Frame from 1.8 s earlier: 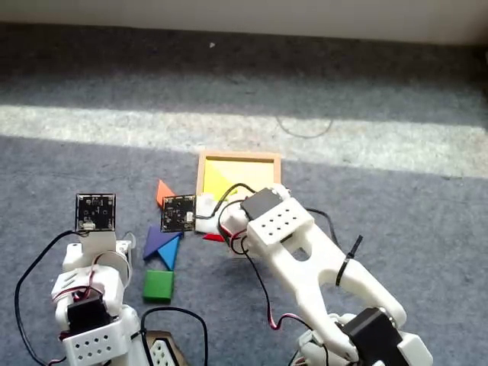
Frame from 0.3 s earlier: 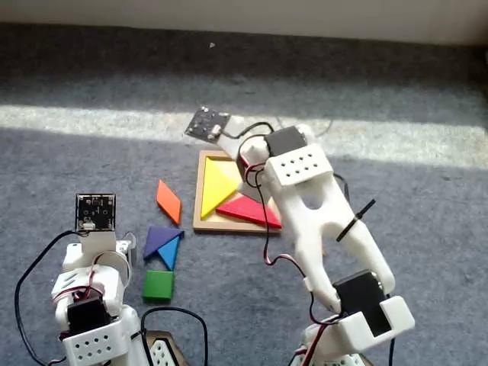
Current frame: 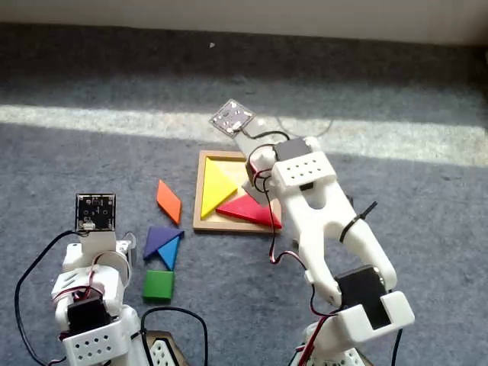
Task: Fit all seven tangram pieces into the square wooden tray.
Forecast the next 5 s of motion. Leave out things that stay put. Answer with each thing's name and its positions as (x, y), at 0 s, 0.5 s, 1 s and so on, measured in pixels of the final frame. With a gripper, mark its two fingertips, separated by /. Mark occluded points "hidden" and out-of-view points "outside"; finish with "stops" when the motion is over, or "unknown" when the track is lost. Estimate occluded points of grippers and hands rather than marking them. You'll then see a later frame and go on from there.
large red triangle: (249, 210) (246, 210) (245, 211) (242, 210) (237, 210) stops
right gripper: (268, 188)/(255, 203) (258, 197)/(249, 208) (246, 207)/(236, 219) (257, 207)/(246, 218) (245, 216)/(235, 228) (278, 210)/(263, 223) (303, 224)/(285, 239) (316, 237)/(296, 255) (317, 239)/(298, 257) (317, 237)/(301, 252) (314, 230)/(300, 243)

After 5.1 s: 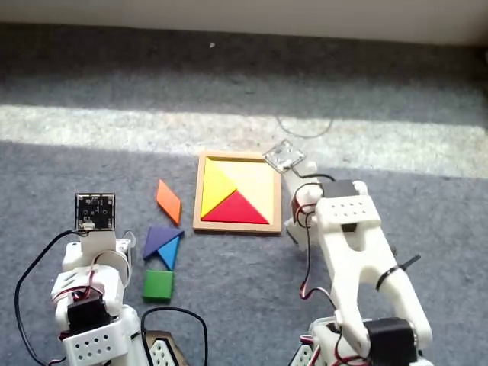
right gripper: (313, 228)/(299, 241) (290, 198)/(274, 209) (269, 179)/(254, 188) (257, 168)/(241, 174) (254, 168)/(239, 166) (252, 171)/(240, 159) (242, 175)/(231, 161) (243, 174)/(231, 162) (256, 174)/(242, 166) (254, 172)/(238, 166) (238, 169)/(223, 164)

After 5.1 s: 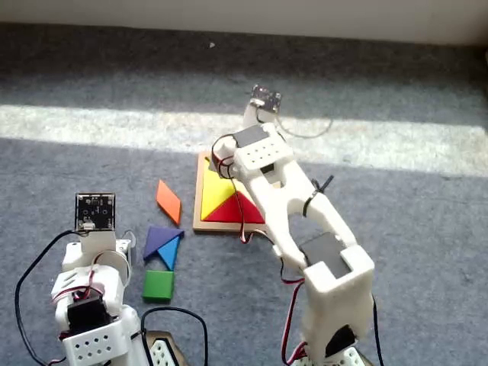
green square: (158, 285) (158, 285) (158, 285) (158, 285) (158, 285) (158, 285) (157, 285) hidden hidden hidden (246, 176)
left gripper: (114, 273)/(124, 271) (114, 273)/(124, 271) (113, 270)/(129, 269) (111, 266)/(137, 265) (130, 273)/(166, 281) (137, 277)/(176, 288) (142, 280)/(174, 290) (137, 263)/(164, 273) (161, 225)/(188, 236) (209, 180)/(233, 192) (234, 169)/(257, 181)
right gripper: (235, 168)/(220, 163) (295, 183)/(277, 181) (332, 216)/(315, 211) (356, 239)/(341, 232) (355, 240)/(340, 233) (354, 241)/(339, 236) (354, 241)/(339, 236) (354, 241)/(339, 236) (357, 242)/(342, 236) (362, 242)/(348, 236) (362, 242)/(348, 236)

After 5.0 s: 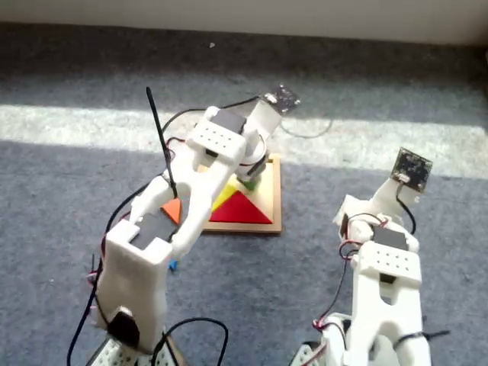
green square: (246, 176) (261, 172) (255, 173) (249, 174) (244, 175) (244, 176) (246, 179) (245, 179) (239, 175) stops
left gripper: (234, 169)/(257, 181) (232, 171)/(254, 181) (230, 168)/(250, 177) (228, 166)/(246, 174) (228, 165)/(245, 172) (238, 169)/(254, 177) (248, 176)/(262, 186) (248, 180)/(261, 190) (227, 178)/(240, 186) (195, 182)/(209, 191) (149, 235)/(181, 249)

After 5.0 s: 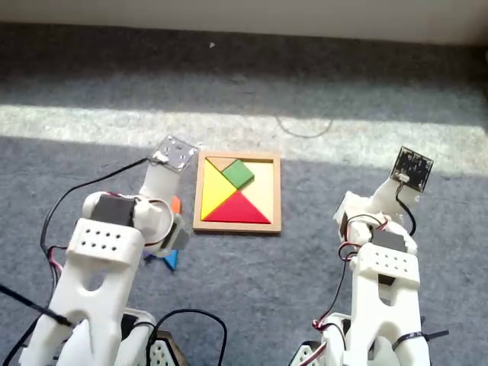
left gripper: (149, 235)/(181, 249) (145, 252)/(172, 273) (158, 260)/(185, 278) (162, 261)/(189, 276) (158, 254)/(186, 267) (159, 255)/(185, 268) (160, 262)/(182, 276) (162, 258)/(181, 270) (164, 254)/(180, 265) (161, 248)/(190, 258) (161, 244)/(194, 253)

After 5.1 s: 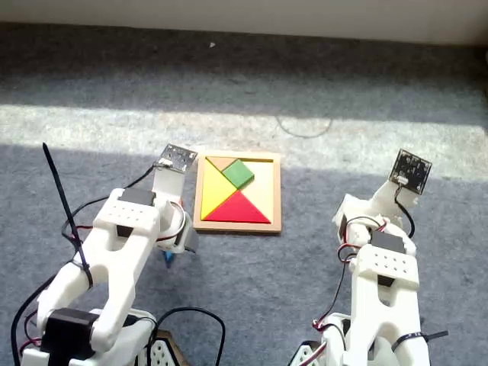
left gripper: (161, 243)/(194, 252) (163, 239)/(192, 249) (164, 239)/(183, 246) (160, 243)/(183, 251) (151, 253)/(185, 261) (152, 259)/(183, 267) (152, 256)/(181, 263) (152, 255)/(181, 262) (154, 256)/(183, 265) (155, 252)/(182, 261) (157, 252)/(180, 260)

